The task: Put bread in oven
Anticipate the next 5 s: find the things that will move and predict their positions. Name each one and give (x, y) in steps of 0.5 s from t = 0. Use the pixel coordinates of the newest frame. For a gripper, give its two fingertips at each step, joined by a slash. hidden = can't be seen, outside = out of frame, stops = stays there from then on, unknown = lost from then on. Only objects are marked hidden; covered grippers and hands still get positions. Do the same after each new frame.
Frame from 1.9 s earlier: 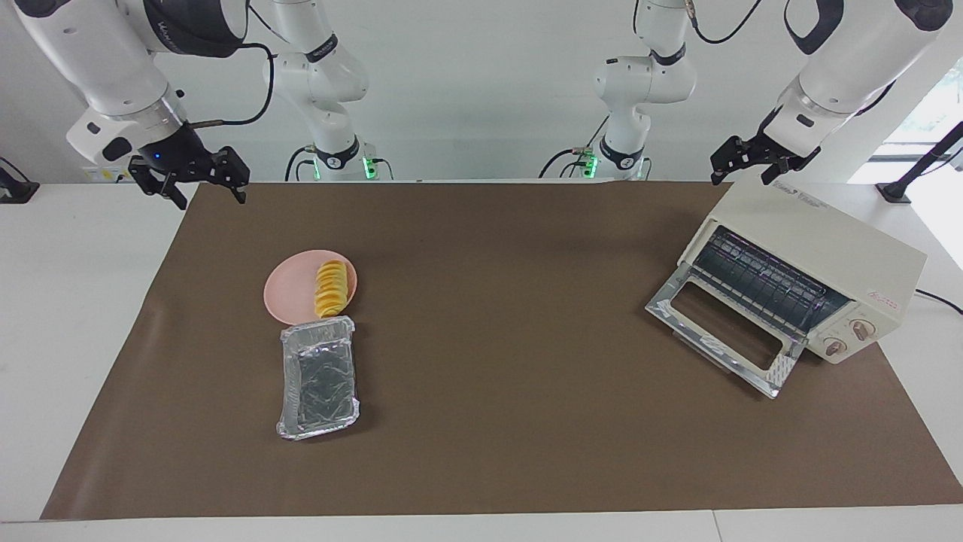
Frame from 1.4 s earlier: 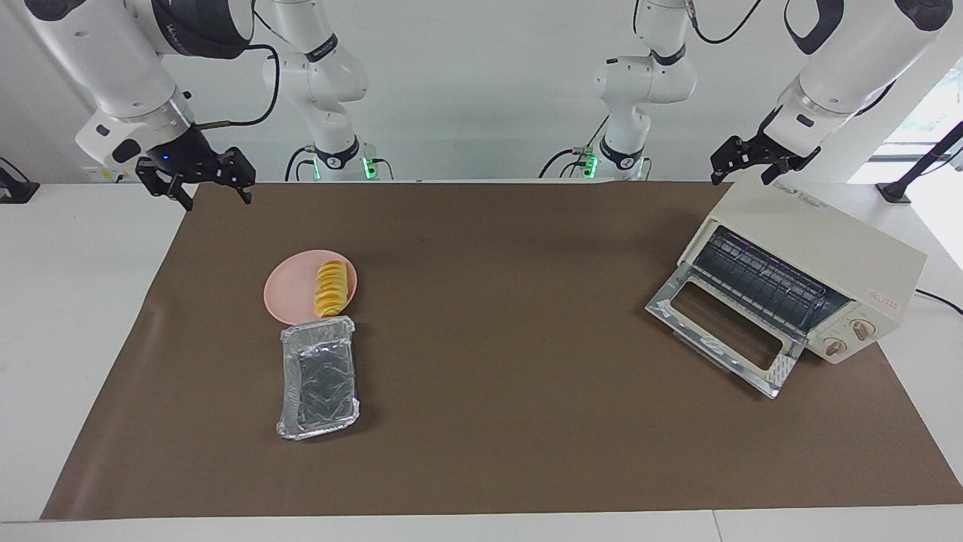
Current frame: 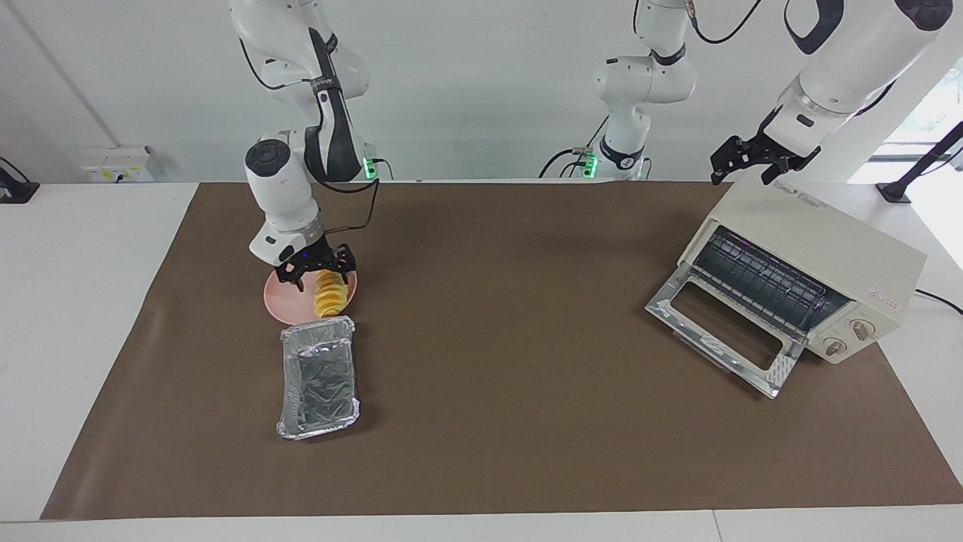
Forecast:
yellow ridged bread: (331, 288) (331, 288) (331, 288) (328, 289) (323, 290) (310, 295) (318, 343) (334, 382) stops
robot's right gripper: (303, 290)/(344, 283) (305, 295)/(345, 288) (305, 297)/(346, 290) (315, 299)/(341, 295) (322, 298)/(330, 297) (305, 297)/(311, 296) (318, 360)/(324, 359) (327, 393)/(333, 392) (315, 394)/(337, 388) (263, 377)/(312, 364) (261, 398)/(306, 383)

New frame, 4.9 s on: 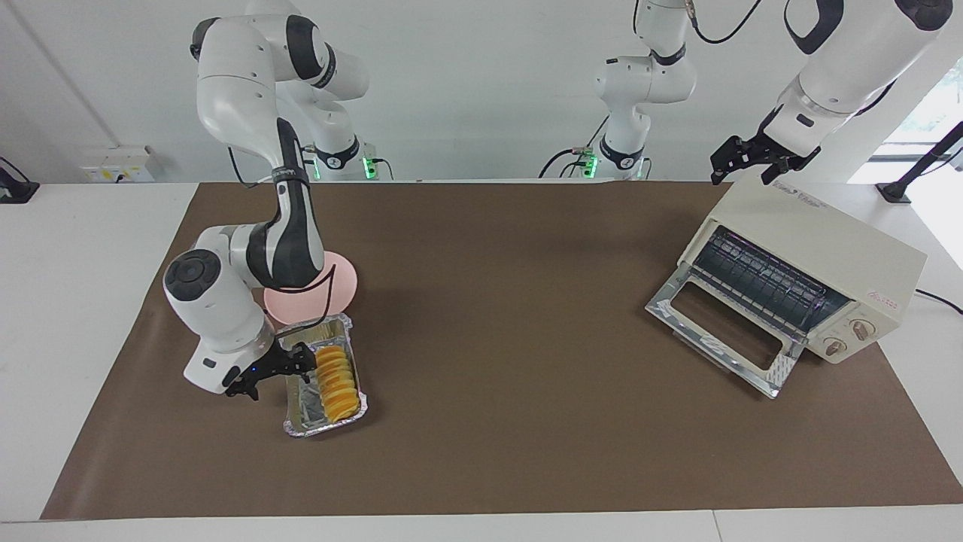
yellow ridged bread: (336, 382) (336, 382) (331, 377) (391, 313) (509, 281) (532, 302) stops
foil tray: (322, 376) (322, 376) (319, 372) (384, 304) (503, 271) (526, 293) stops
robot's left gripper: (718, 181)/(765, 180) (718, 181)/(765, 180) (722, 183)/(769, 181) (721, 183)/(769, 181) (723, 185)/(770, 183) (713, 191)/(761, 189) (700, 194)/(750, 193) (660, 209)/(710, 208) (544, 282)/(591, 279) (497, 300)/(539, 298) (484, 299)/(517, 296)
robot's right gripper: (256, 395)/(304, 380) (278, 397)/(299, 390) (289, 389)/(290, 389) (345, 322)/(345, 322) (469, 278)/(469, 278) (498, 301)/(499, 301) (488, 300)/(506, 301) (409, 294)/(454, 296) (285, 282)/(336, 276) (233, 219)/(288, 214) (218, 188)/(273, 183)

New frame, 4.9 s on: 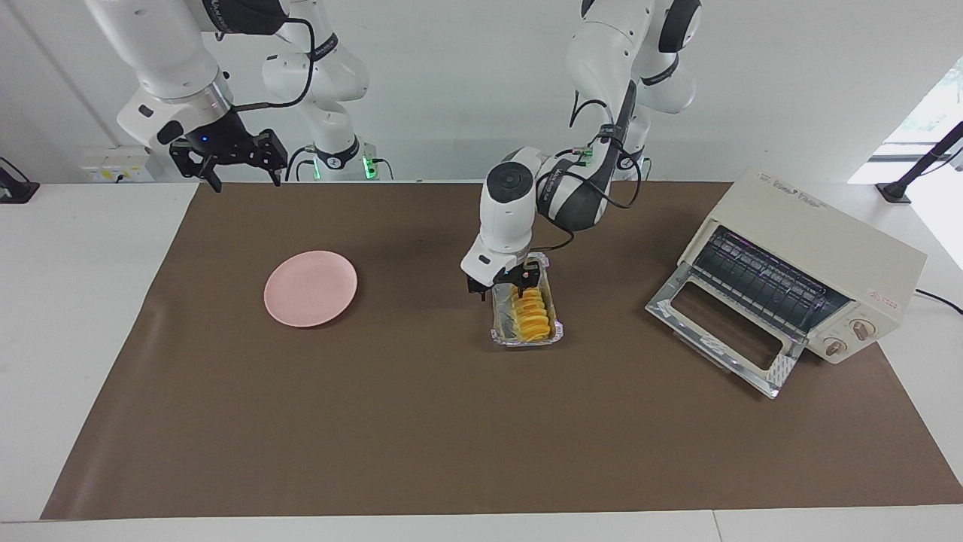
yellow ridged bread: (528, 309) (528, 309) (530, 309) (573, 307) (688, 295) (742, 286) (750, 281) (758, 283) (766, 286) (773, 281) (775, 281)
foil tray: (524, 300) (524, 300) (526, 300) (565, 299) (679, 288) (736, 281) (744, 278) (751, 280) (757, 282) (765, 279) (767, 280)
robot's left gripper: (484, 300)/(519, 297) (484, 299)/(505, 297) (493, 301)/(494, 301) (536, 304)/(537, 303) (657, 306)/(658, 305) (721, 302)/(721, 302) (731, 297)/(731, 296) (736, 307)/(737, 306) (738, 301)/(738, 300) (747, 291)/(747, 290) (748, 289)/(748, 288)
robot's right gripper: (220, 187)/(276, 182) (208, 191)/(264, 187) (211, 191)/(267, 186) (211, 191)/(267, 186) (211, 191)/(267, 186) (211, 191)/(267, 186) (211, 191)/(267, 186) (211, 191)/(267, 186) (211, 191)/(267, 186) (213, 186)/(268, 182) (224, 143)/(276, 138)

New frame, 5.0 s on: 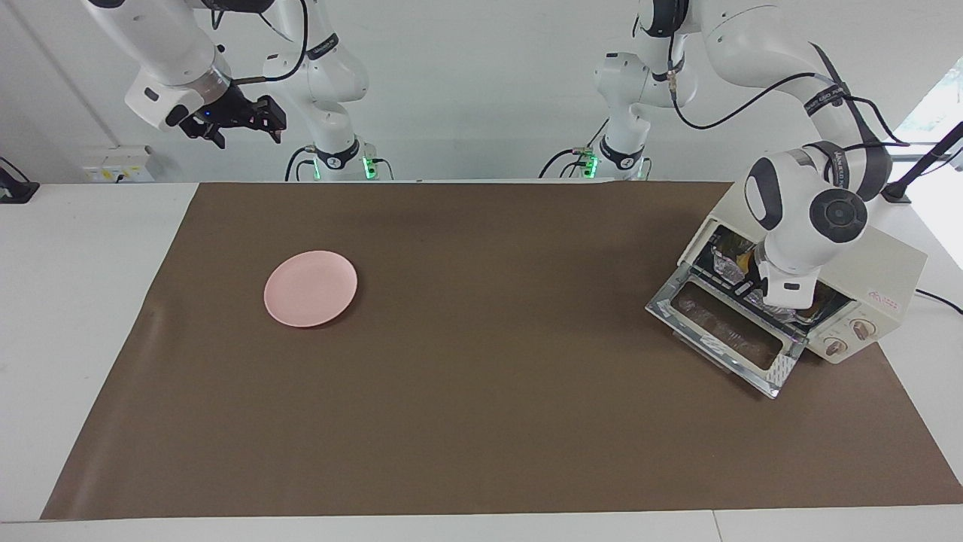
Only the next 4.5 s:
robot's left gripper: (748, 289)/(748, 288) (742, 298)/(757, 286) (746, 306)/(783, 282) (763, 274)/(807, 260) (761, 202)/(810, 198) (750, 197)/(800, 195) (744, 197)/(795, 197) (726, 201)/(778, 202) stops
robot's right gripper: (224, 143)/(276, 138) (224, 143)/(276, 139) (224, 143)/(276, 139) (224, 143)/(276, 139) (207, 173)/(263, 169) (190, 184)/(247, 182) (199, 186)/(254, 182) stops

